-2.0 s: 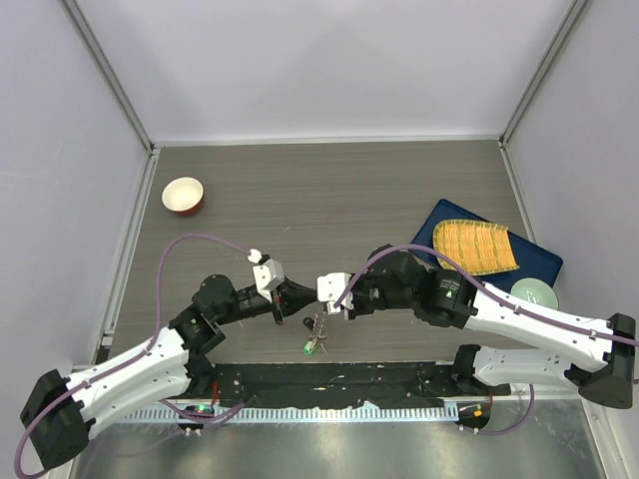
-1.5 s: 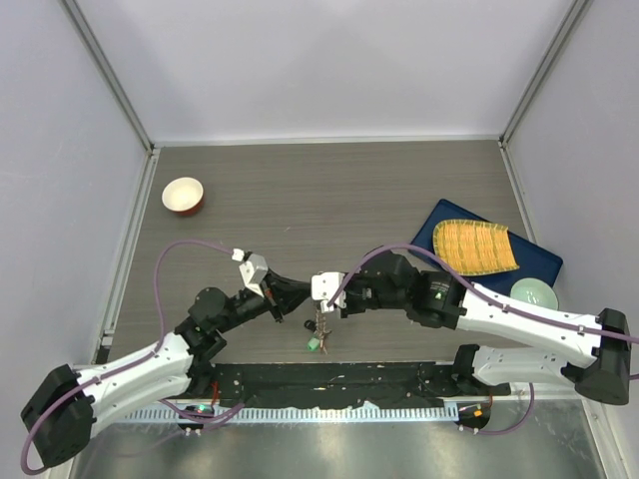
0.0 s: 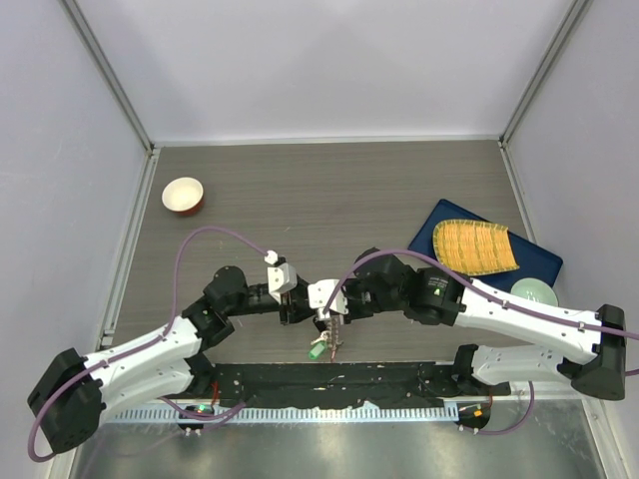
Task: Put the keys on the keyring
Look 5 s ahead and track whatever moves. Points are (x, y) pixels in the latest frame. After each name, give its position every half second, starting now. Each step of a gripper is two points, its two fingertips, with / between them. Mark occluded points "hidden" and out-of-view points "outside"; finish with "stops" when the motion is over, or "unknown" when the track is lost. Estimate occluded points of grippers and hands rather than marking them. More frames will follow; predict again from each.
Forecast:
robot's left gripper: (327, 295)/(329, 306) (325, 298)/(327, 305) (327, 300)/(327, 302) (320, 293)/(320, 293) (315, 286)/(315, 286) (307, 277)/(309, 281) (312, 283)/(317, 294) (327, 290)/(330, 306) (325, 292)/(328, 312) (323, 289)/(328, 307) (328, 296)/(332, 311)

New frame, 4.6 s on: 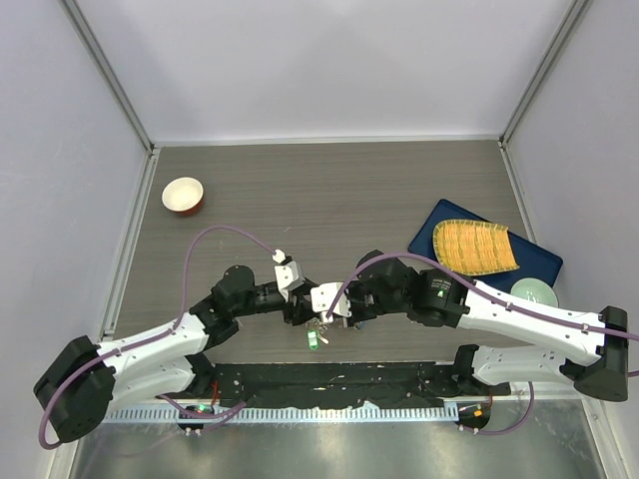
large metal keyring with tagged keys: (330, 314) (331, 317) (331, 319) (331, 321) (331, 322) (330, 322) (327, 321) (322, 318) (317, 292) (311, 248) (312, 228)
robot's left gripper: (324, 291)/(329, 307) (330, 300)/(334, 316) (336, 304)/(339, 320) (322, 290)/(328, 304) (332, 292)/(335, 306) (338, 301)/(339, 307) (334, 301)/(334, 301) (324, 292)/(324, 292) (309, 280)/(309, 281) (264, 249)/(279, 253) (223, 247)/(257, 244)
robot's right gripper: (337, 303)/(337, 303) (338, 298)/(337, 297) (338, 297)/(338, 297) (338, 299)/(338, 299) (337, 301)/(337, 301) (338, 302)/(338, 302) (343, 301)/(343, 301) (338, 298)/(338, 298) (322, 291)/(322, 291) (319, 257)/(319, 257) (312, 200)/(312, 200)

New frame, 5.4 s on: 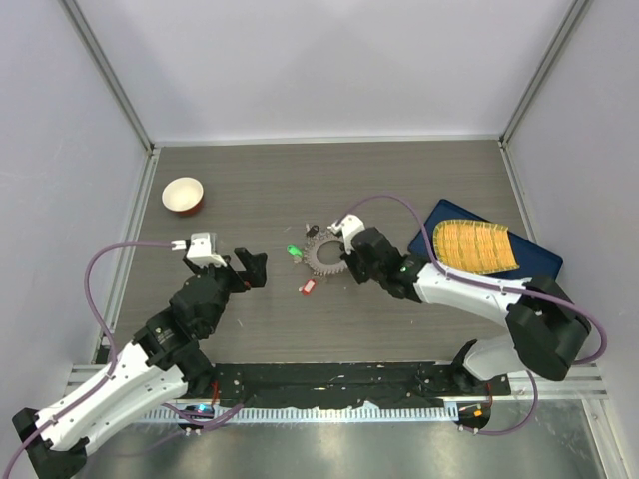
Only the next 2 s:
large metal keyring with tagged keys: (326, 253) (336, 265) stops
robot's left gripper: (230, 257)/(264, 254) (239, 264)/(272, 258) (202, 243)/(232, 224) (156, 259)/(189, 247) (162, 260)/(197, 250)
robot's right gripper: (351, 263)/(351, 263) (360, 277)/(375, 271) (405, 226)/(444, 231) (486, 232)/(526, 245) (490, 243)/(529, 256)

